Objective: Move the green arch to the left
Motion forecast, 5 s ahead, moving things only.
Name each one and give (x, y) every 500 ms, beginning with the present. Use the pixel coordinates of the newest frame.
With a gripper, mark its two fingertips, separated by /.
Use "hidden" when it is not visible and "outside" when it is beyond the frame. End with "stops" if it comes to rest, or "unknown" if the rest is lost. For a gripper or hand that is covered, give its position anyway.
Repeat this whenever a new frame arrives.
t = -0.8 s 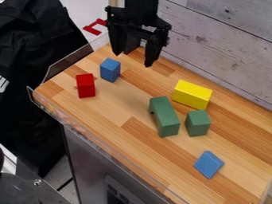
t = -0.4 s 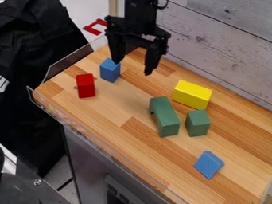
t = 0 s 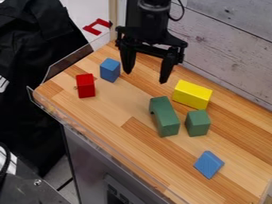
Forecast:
green arch block: (164, 116) (164, 116) (164, 116) (164, 116) (164, 116) (164, 116) (164, 116) (161, 114) (149, 93) (136, 79) (131, 87)
black robot gripper: (128, 73)/(163, 83) (134, 81)/(169, 85) (140, 88)/(176, 88) (145, 96)/(182, 92) (147, 105)/(183, 101) (149, 114)/(183, 110) (150, 121)/(183, 115) (149, 121)/(175, 116) (140, 101)/(163, 93) (131, 87)/(150, 76) (127, 95)/(144, 82)

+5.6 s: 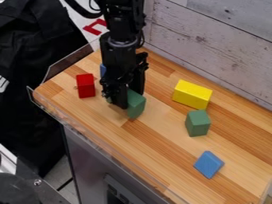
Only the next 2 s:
black robot gripper: (124, 108)/(140, 95) (122, 109)/(136, 94) (115, 111)/(135, 94) (122, 99)/(150, 89) (129, 88)/(165, 85)

